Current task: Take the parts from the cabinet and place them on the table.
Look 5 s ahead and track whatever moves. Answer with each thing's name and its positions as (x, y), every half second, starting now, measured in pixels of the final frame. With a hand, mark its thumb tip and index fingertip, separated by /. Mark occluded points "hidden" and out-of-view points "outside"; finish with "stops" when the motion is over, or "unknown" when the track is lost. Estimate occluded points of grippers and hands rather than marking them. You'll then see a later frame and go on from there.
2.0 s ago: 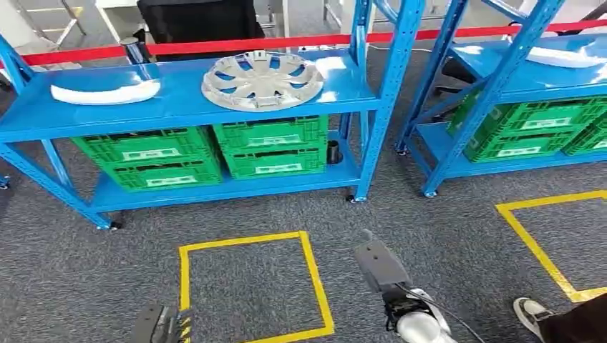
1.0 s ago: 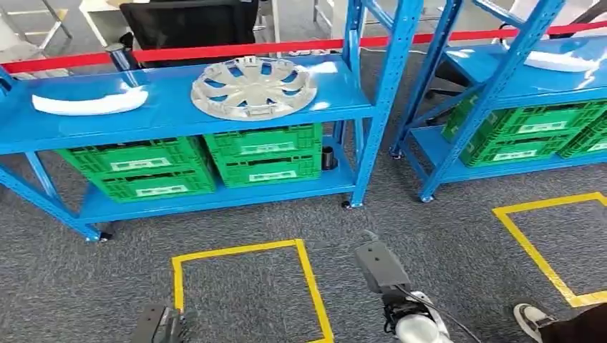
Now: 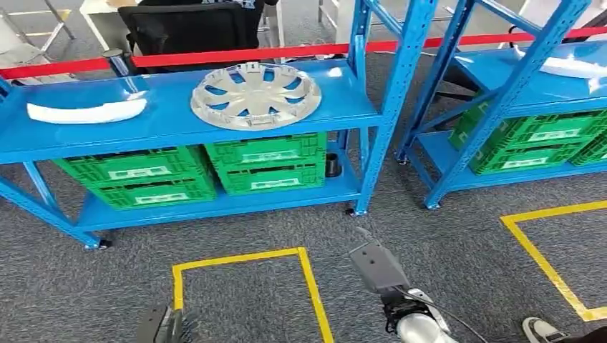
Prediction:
silver wheel hubcap: (256, 97) (255, 103) (257, 109) (262, 113) (265, 116) (286, 118) (294, 120) (297, 121) (301, 123) (299, 130) (291, 141)
left hand: (204, 342)/(192, 322) (207, 342)/(195, 322) (209, 342)/(197, 321) (210, 342)/(199, 319) (212, 342)/(202, 316) (212, 342)/(200, 316) (211, 342)/(197, 316) (209, 342)/(195, 317) (209, 342)/(196, 318) (212, 342)/(200, 317) (215, 342)/(204, 315)
right hand: (354, 254)/(358, 227) (354, 255)/(358, 227) (355, 257)/(359, 228) (354, 259)/(360, 230) (353, 259)/(358, 229) (349, 257)/(357, 226) (346, 256)/(351, 226) (346, 256)/(350, 225) (346, 257)/(352, 226) (343, 255)/(350, 227) (335, 251)/(343, 224)

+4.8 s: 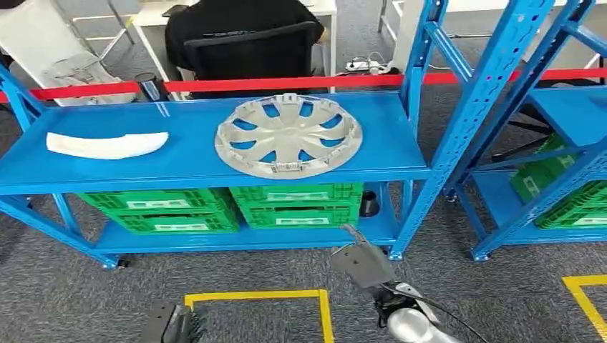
silver wheel hubcap: (288, 136) (294, 148) (300, 159) (315, 162) stops
right hand: (335, 251)/(343, 226) (336, 250)/(342, 221) (337, 249)/(340, 217) (348, 223)/(372, 168) (360, 208)/(392, 142) (373, 204)/(393, 141) (389, 202)/(391, 141) (389, 202)/(390, 141) stops

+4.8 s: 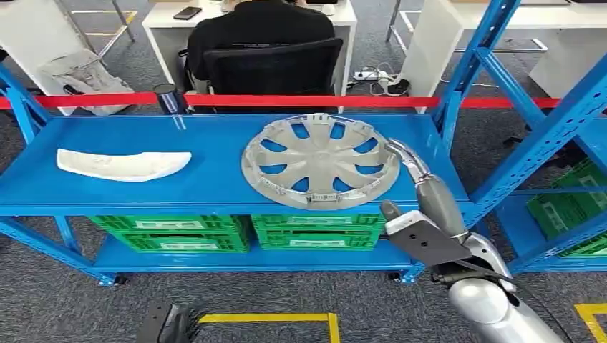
silver wheel hubcap: (321, 162) (313, 167) (316, 172) (316, 175) stops
right hand: (386, 204)/(386, 142) (385, 204)/(385, 143) (381, 204)/(382, 143) (381, 203)/(378, 145) (381, 201)/(374, 147) (374, 198)/(383, 145) (363, 199)/(384, 145) (356, 205)/(362, 152) (349, 211)/(340, 160) (346, 218)/(327, 169) (347, 227)/(329, 180)

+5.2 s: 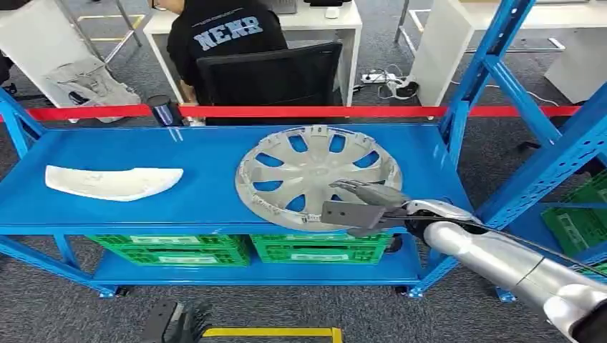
silver wheel hubcap: (319, 178) (321, 179) (339, 180) (366, 179) (373, 179) (379, 179) (399, 179) (409, 181) (402, 182) (370, 173) (314, 164)
right hand: (348, 231)/(330, 185) (358, 230)/(342, 191) (367, 227)/(356, 194) (374, 226)/(369, 195) (378, 229)/(370, 192) (381, 227)/(377, 192) (386, 225)/(386, 198) (387, 226)/(388, 199) (383, 225)/(382, 195) (358, 211)/(356, 181) (316, 192)/(312, 169)

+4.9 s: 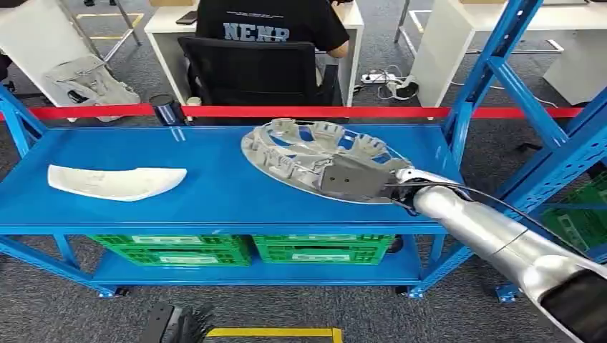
silver wheel hubcap: (328, 162) (257, 173) (192, 194) (150, 240) (126, 295) (121, 307) (131, 286) (139, 278) (143, 277) (151, 268) (164, 255)
left hand: (220, 342)/(213, 306) (220, 342)/(213, 303) (220, 342)/(212, 299) (220, 341)/(211, 296) (222, 339)/(212, 296) (224, 339)/(213, 295) (227, 337)/(214, 295) (233, 332)/(216, 294) (234, 329)/(216, 294) (238, 324)/(218, 295) (234, 327)/(215, 300)
right hand: (325, 191)/(321, 168) (278, 195)/(276, 176) (248, 216)/(245, 196) (237, 259)/(216, 229) (221, 305)/(195, 275) (215, 316)/(188, 286) (213, 306)/(190, 275) (216, 303)/(196, 270) (218, 302)/(198, 269) (219, 295)/(203, 261) (223, 280)/(211, 246)

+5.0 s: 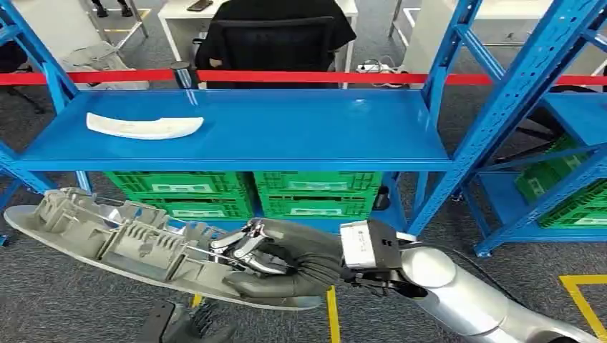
silver wheel hubcap: (164, 255) (178, 243) (182, 238) (186, 237) (195, 235) (202, 232) (212, 232) (237, 236) (243, 230) (240, 226) (239, 223)
left hand: (234, 327)/(215, 300) (230, 330)/(213, 298) (229, 328)/(211, 298) (225, 330)/(208, 298) (225, 330)/(207, 298) (223, 331)/(204, 298) (222, 333)/(203, 299) (226, 338)/(207, 305) (220, 342)/(202, 307) (223, 339)/(199, 308) (223, 339)/(197, 309)
right hand: (223, 280)/(211, 246) (231, 265)/(221, 233) (232, 259)/(223, 227) (236, 257)/(228, 227) (239, 254)/(232, 225) (243, 253)/(237, 224) (249, 253)/(246, 224) (266, 255)/(264, 226) (270, 249)/(271, 222) (266, 246)/(268, 219) (261, 243)/(263, 216)

